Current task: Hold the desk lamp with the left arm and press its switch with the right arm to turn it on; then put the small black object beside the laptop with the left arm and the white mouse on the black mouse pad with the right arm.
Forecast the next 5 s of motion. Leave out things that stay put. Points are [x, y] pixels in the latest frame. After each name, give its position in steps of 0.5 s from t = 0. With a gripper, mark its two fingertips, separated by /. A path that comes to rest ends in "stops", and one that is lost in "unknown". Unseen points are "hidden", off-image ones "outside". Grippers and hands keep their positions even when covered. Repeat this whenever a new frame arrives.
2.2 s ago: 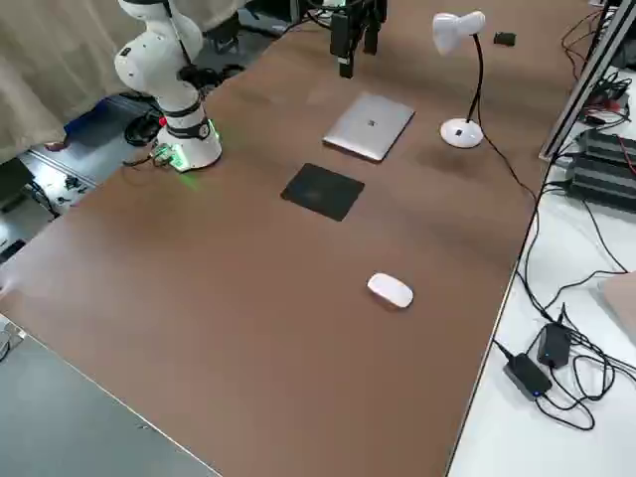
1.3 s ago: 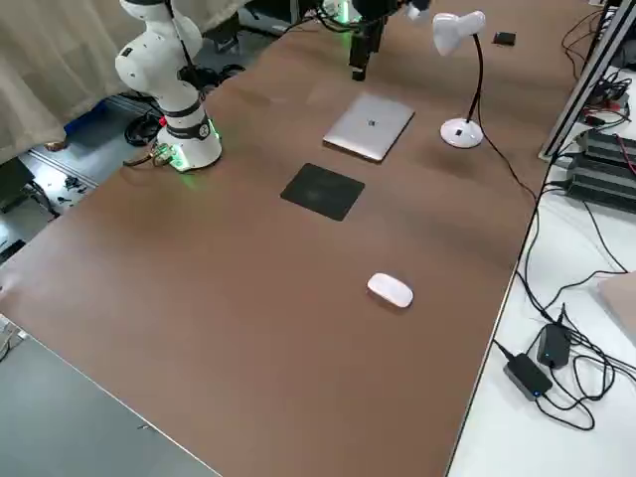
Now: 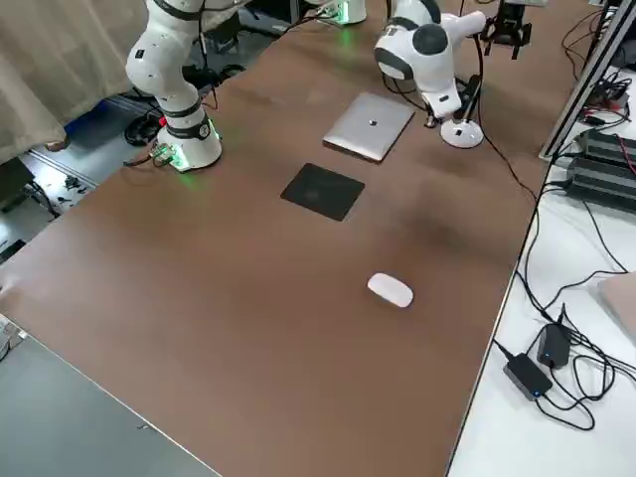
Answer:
robot's left gripper: [488, 54]/[513, 57] [465, 87]/[489, 92] [460, 100]/[485, 104] [462, 109]/[487, 112] [464, 112]/[485, 114] [466, 114]/[482, 115] [466, 116]/[478, 117] stops
robot's right gripper: [439, 122]/[439, 122] [456, 120]/[456, 120] [453, 122]/[453, 122] [458, 123]/[458, 123] [462, 124]/[462, 124] [457, 128]/[458, 128] [455, 129]/[455, 129] [454, 130]/[454, 129] [454, 128]/[454, 128] [456, 126]/[456, 126] [460, 127]/[460, 127]

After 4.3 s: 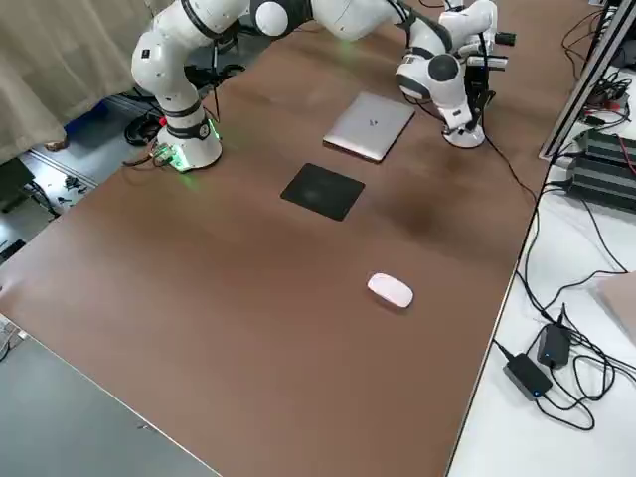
robot's left gripper: [470, 118]/[474, 118] [470, 118]/[474, 118] [470, 118]/[474, 118] [470, 118]/[474, 118] [470, 118]/[474, 118] [470, 118]/[474, 118] [470, 118]/[474, 118] [471, 118]/[475, 118] [469, 118]/[478, 118] [466, 108]/[492, 110] [473, 83]/[497, 87]
robot's right gripper: [456, 127]/[456, 127] [459, 126]/[459, 126] [461, 128]/[461, 128] [461, 128]/[461, 127] [462, 129]/[462, 128] [461, 130]/[461, 129] [460, 129]/[460, 129] [458, 127]/[458, 127] [454, 138]/[456, 134] [441, 197]/[450, 175] [441, 244]/[452, 219]

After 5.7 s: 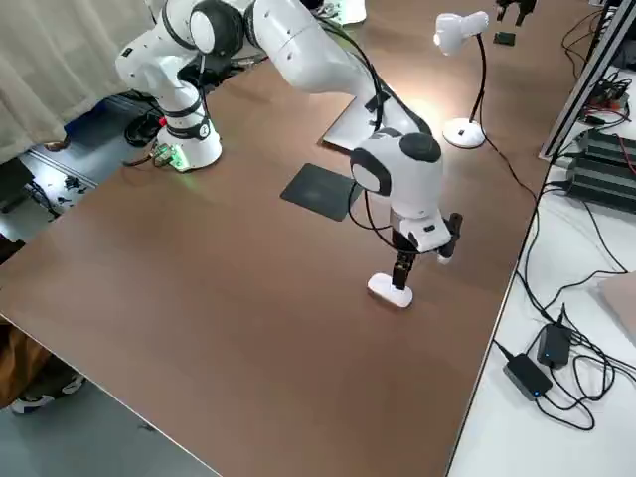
white computer mouse: [390, 290] [390, 290] [390, 290] [380, 271] [364, 238] [348, 205] [336, 194] [329, 191] stops
small flat black device: [505, 39] [505, 39] [505, 39] [505, 39] [505, 39] [505, 39] [505, 39] [505, 39] [505, 39] [501, 39] [483, 43]
robot's left gripper: [501, 19]/[517, 23] outside outside [509, 18]/[512, 10] [507, 33]/[509, 26] [506, 39]/[508, 32] [507, 39]/[508, 31] [507, 41]/[508, 33] [507, 40]/[507, 32] [505, 42]/[505, 35] [510, 39]/[510, 33]
robot's right gripper: [401, 287]/[411, 259] [383, 303]/[394, 275] [383, 301]/[394, 274] [387, 297]/[395, 279] [392, 248]/[398, 229] [351, 211]/[358, 195] [317, 209]/[325, 194] [325, 196]/[333, 183] [322, 199]/[333, 181] [347, 172]/[360, 149] [367, 116]/[381, 89]

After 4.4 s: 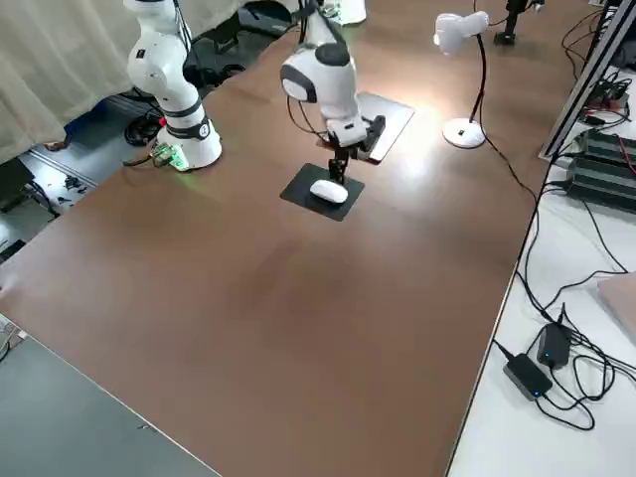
small flat black device: [505, 39] [487, 42] [469, 45] [449, 50] [426, 63] [407, 73] [408, 76] stops
robot's left gripper: [505, 42]/[506, 34] [508, 41]/[508, 34] [494, 39]/[495, 33] [447, 57]/[449, 48] [419, 69]/[423, 61] [403, 75]/[409, 67] [406, 80]/[411, 71] [408, 82]/[413, 73] [412, 79]/[418, 69] [451, 44]/[458, 33] outside
robot's right gripper: [342, 182]/[354, 160] [363, 129]/[377, 101] [374, 92]/[392, 67] [361, 100]/[380, 76] [360, 89]/[379, 66] [360, 88]/[380, 65] [355, 90]/[375, 67] [359, 91]/[379, 67] [368, 100]/[387, 76] stops

